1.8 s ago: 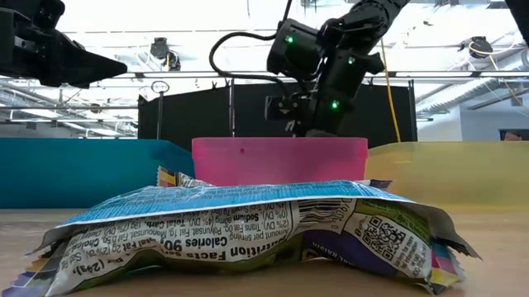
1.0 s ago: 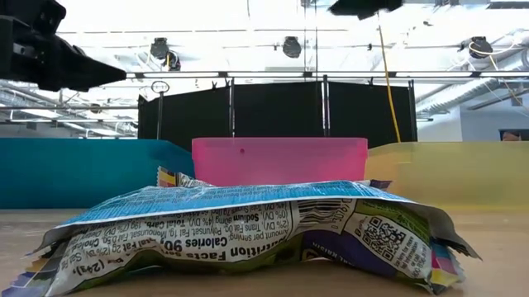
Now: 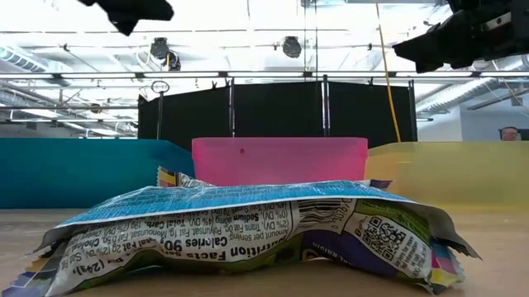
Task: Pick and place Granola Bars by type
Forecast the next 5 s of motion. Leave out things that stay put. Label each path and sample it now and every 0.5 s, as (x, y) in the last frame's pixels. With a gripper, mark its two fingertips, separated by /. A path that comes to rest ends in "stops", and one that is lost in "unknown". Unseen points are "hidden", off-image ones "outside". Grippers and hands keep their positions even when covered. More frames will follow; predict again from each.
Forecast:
granola bar with purple wrapper ends: (273, 195) (273, 195) (273, 195) (273, 195) (281, 191) (291, 117) (288, 138) hidden hidden hidden hidden
robot's left gripper: (174, 13)/(172, 9) outside (262, 170)/(255, 157) (237, 233)/(218, 246) (221, 222)/(211, 222) (276, 60)/(273, 58) (265, 153)/(263, 153) (255, 188)/(254, 189) (274, 122)/(266, 123) outside (122, 57)/(121, 57)
robot's right gripper: (397, 49)/(397, 49) (405, 25)/(405, 25) (405, 25)/(405, 25) (405, 25)/(405, 25) (405, 25)/(405, 25) (405, 25)/(405, 25) (405, 27)/(405, 27) (405, 27)/(405, 27) (405, 30)/(405, 30) (404, 38)/(404, 38) (404, 37)/(404, 37)

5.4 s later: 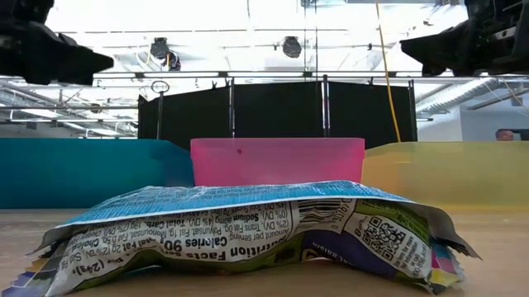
granola bar with blue and white wrapper: (248, 234) (248, 234) (248, 234) (248, 234) (248, 234) (248, 234) (248, 234) (236, 234) (227, 231) (219, 226) (212, 222)
robot's left gripper: (112, 61)/(112, 61) (102, 36)/(102, 36) (107, 64)/(107, 64) (117, 68)/(115, 67) (124, 71)/(123, 70) stops
robot's right gripper: (403, 44)/(403, 44) (403, 47)/(403, 47) (403, 50)/(403, 50) (367, 16)/(367, 16) outside outside (253, 149)/(253, 151) outside/(280, 249) (228, 22)/(228, 24) (291, 79)/(270, 105) outside/(271, 241)

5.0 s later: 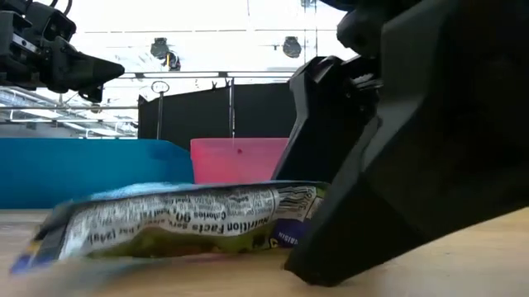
granola bar with blue and white wrapper: (212, 222) (212, 201) (240, 48) (269, 57) (284, 154) (286, 171) (287, 175) (289, 179) stops
robot's left gripper: (124, 74)/(122, 73) (124, 74)/(122, 73) (124, 74)/(122, 73) (124, 73)/(122, 72) (124, 73)/(122, 72) (124, 70)/(122, 69) (124, 70)/(122, 69) (120, 70)/(119, 70) (116, 63)/(116, 62) (117, 64)/(117, 64) (118, 79)/(118, 79)
robot's right gripper: outside/(271, 241) (275, 287)/(268, 263) (239, 89)/(238, 92) (261, 67)/(262, 67) (285, 159)/(285, 159) (285, 154)/(288, 157) (317, 45)/(315, 51) outside (438, 30)/(438, 30) (431, 60)/(431, 60) (424, 80)/(424, 80)

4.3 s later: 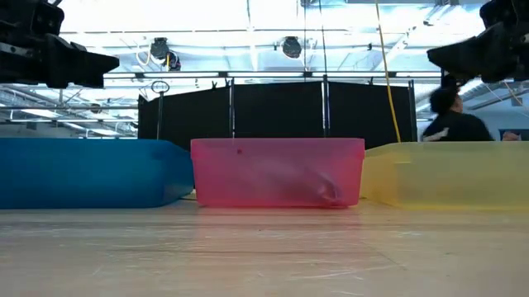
robot's left gripper: (118, 63)/(117, 63) (118, 72)/(118, 72) (117, 87)/(117, 87) (117, 93)/(116, 93) (119, 87)/(117, 86) stops
robot's right gripper: (435, 53)/(435, 53) (428, 72)/(428, 72) (420, 83)/(420, 83) stops

